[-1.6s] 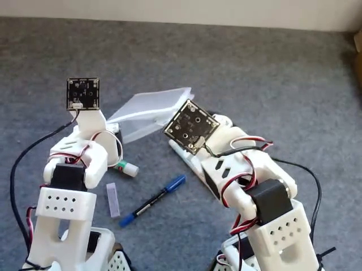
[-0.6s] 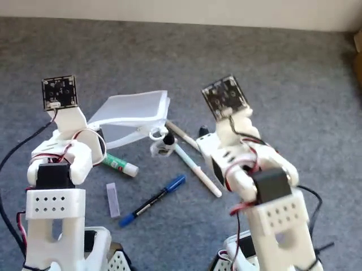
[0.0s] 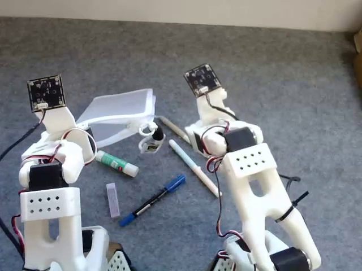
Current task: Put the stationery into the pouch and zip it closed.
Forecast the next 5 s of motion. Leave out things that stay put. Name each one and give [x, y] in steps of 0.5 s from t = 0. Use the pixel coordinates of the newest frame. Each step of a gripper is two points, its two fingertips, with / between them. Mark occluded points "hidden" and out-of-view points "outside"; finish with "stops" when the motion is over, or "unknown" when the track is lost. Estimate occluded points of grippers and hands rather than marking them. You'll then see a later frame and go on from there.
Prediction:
translucent white zipper pouch: [117, 116] [116, 116] [114, 116] [111, 119] [90, 124] [90, 126] [90, 126] [90, 126] [90, 126] [90, 126] [95, 129]
beige pen: [187, 138] [187, 138] [187, 138] [187, 138] hidden [187, 138] [185, 137] [184, 137] [184, 138] [188, 132] [195, 127]
left gripper: [79, 129]/[83, 126] [78, 128]/[82, 126] [77, 127]/[81, 125] [76, 128]/[80, 125] [56, 132]/[60, 129] [57, 133]/[61, 131] stops
right gripper: [196, 130]/[219, 120] [191, 130]/[215, 119] [187, 130]/[210, 119] [175, 130]/[196, 119] [164, 130]/[183, 119] [161, 130]/[178, 119] [163, 131]/[179, 119] [169, 128]/[176, 123] [168, 125]/[174, 121] [169, 113]/[174, 110] [173, 102]/[180, 98]

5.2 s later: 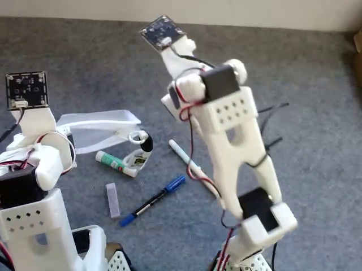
translucent white zipper pouch: [96, 130] [98, 128] [99, 126] stops
beige pen: [197, 125] [201, 112] [205, 98] [202, 87] [170, 82] [138, 77] [118, 70] [106, 63] [94, 56] [97, 72] [97, 85]
left gripper: [61, 134]/[65, 132] [62, 130]/[66, 128] [63, 127]/[67, 124] [63, 124]/[67, 121] stops
right gripper: [175, 98]/[182, 93] [179, 87]/[189, 81] [183, 76]/[196, 69] [179, 67]/[195, 58] [145, 64]/[162, 54] [111, 60]/[128, 50] [94, 56]/[111, 46] [87, 51]/[104, 44] [80, 47]/[97, 41] [84, 61]/[99, 55] [85, 75]/[99, 69]

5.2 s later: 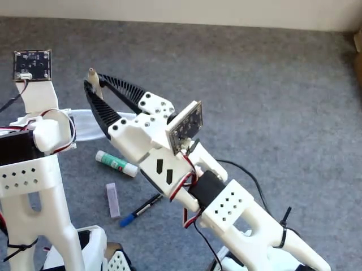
translucent white zipper pouch: [101, 125] [101, 125] [102, 123] [102, 122] [101, 123] [101, 123] [96, 121] [89, 120] stops
beige pen: [97, 89] [102, 115] hidden hidden hidden hidden hidden hidden hidden hidden hidden
left gripper: [63, 124]/[67, 121] [64, 124]/[68, 121] [65, 123]/[69, 121] [65, 123]/[69, 121] [64, 124]/[68, 121] [64, 124]/[68, 121] [58, 123]/[62, 121] [50, 123]/[54, 121] stops
right gripper: [85, 80]/[98, 75] [92, 111]/[102, 104] [97, 122]/[108, 109] [115, 119]/[130, 101] [148, 114]/[166, 96] [193, 115]/[213, 103] [193, 135]/[211, 123] [185, 148]/[203, 137] [178, 156]/[195, 144] [174, 158]/[189, 146] [175, 156]/[186, 147]

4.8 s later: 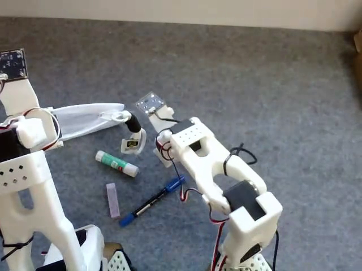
pastel blue and pink pen: hidden hidden hidden [192, 149] [195, 145] [201, 139] [206, 133] [202, 128] [186, 128] [154, 132] [130, 122]
right gripper: [174, 157]/[188, 146] [177, 154]/[183, 148] [178, 154]/[183, 148] [172, 135]/[178, 130] [175, 127]/[184, 121] [184, 125]/[196, 120] [194, 124]/[209, 119] [196, 120]/[211, 115] [197, 113]/[213, 107] [164, 117]/[179, 109] [136, 107]/[151, 100]

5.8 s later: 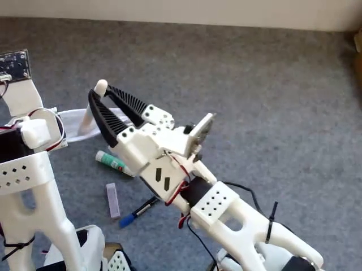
pastel blue and pink pen: [92, 107] [91, 120] [91, 128] [91, 128] [91, 128] [91, 128] [88, 128] stops
blue and black marker: [153, 200] [153, 200] [153, 200] [153, 200] [153, 200] [153, 200] [153, 200] [155, 202] [158, 207] [161, 212] [164, 209]
right gripper: [92, 90]/[107, 86] [91, 93]/[107, 82] [99, 101]/[115, 87] [121, 115]/[137, 105] [142, 130]/[158, 124] [158, 151]/[174, 148] [162, 172]/[178, 173] [166, 182]/[180, 185] [170, 185]/[179, 190] [172, 187]/[180, 191] [169, 180]/[179, 183]

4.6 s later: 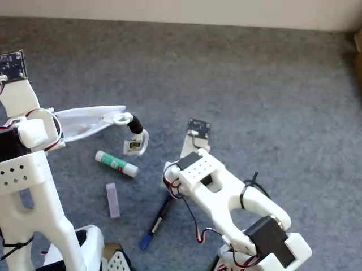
translucent white zipper pouch: [88, 122] [88, 124] [88, 124] [93, 124] [98, 123] stops
pastel blue and pink pen: [87, 128] [87, 129] [87, 129] [90, 129] [93, 129] stops
blue and black marker: [162, 213] [165, 208] [164, 186] [164, 162] [158, 141] [149, 126] [131, 109] [107, 100] [91, 111] [93, 119] [95, 127]
left gripper: [49, 124]/[53, 122] [49, 126]/[53, 124] [49, 126]/[53, 124] [55, 125]/[59, 123] [59, 124]/[63, 122] stops
right gripper: [172, 187]/[180, 191] [169, 178]/[178, 181] [169, 152]/[181, 152] [169, 129]/[182, 126] [163, 114]/[178, 107] [161, 109]/[178, 98] [145, 95]/[164, 83] [114, 82]/[130, 72] [93, 93]/[107, 85] [92, 102]/[106, 90] [91, 111]/[105, 96]

